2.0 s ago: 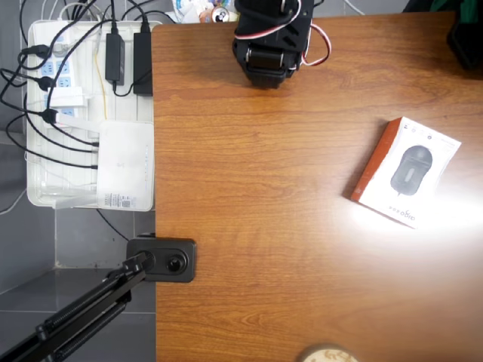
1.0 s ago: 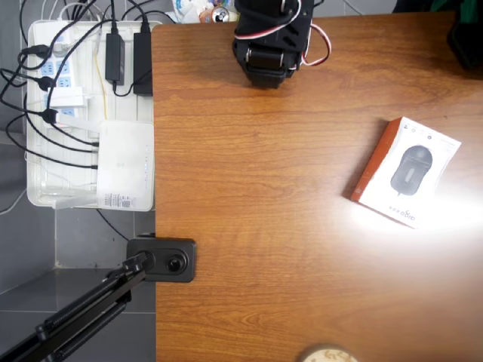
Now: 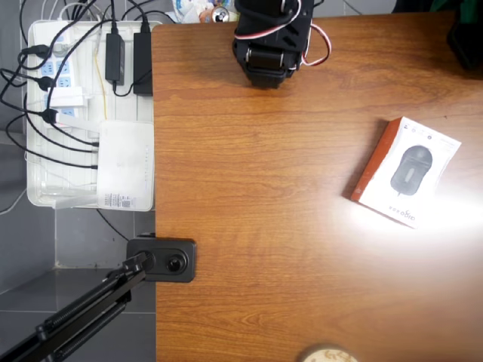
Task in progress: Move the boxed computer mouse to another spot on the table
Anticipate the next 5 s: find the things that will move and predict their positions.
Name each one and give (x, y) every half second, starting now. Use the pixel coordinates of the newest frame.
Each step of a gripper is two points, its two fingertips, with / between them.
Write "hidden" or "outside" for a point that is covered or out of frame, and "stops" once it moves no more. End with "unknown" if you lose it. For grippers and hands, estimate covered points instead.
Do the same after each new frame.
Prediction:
white and orange mouse box: (407, 172) (407, 172) (407, 172) (407, 172) (407, 172) (407, 172) (407, 172) (407, 172) (407, 172) (407, 172) (399, 182)
black robot gripper: outside outside outside outside outside (435, 204)/(423, 196) (455, 182)/(433, 172) (469, 167)/(418, 145) (457, 173)/(394, 143) (445, 180)/(371, 141) (436, 193)/(374, 154)

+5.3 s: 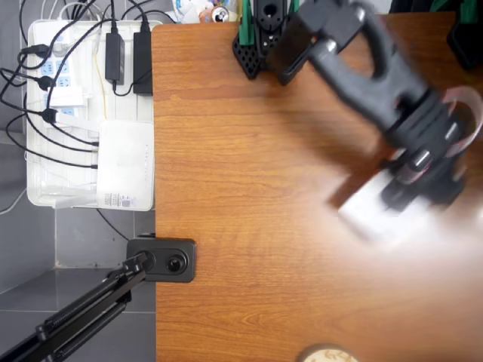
white and orange mouse box: (394, 190) (305, 189) (217, 188) (196, 183) (204, 189) (201, 205) stops
black robot gripper: (431, 201)/(380, 164) (326, 206)/(305, 163) (220, 212)/(229, 163) (194, 210)/(210, 158) (202, 219)/(215, 166) (199, 239)/(213, 186) (128, 339)/(140, 308) outside outside outside outside

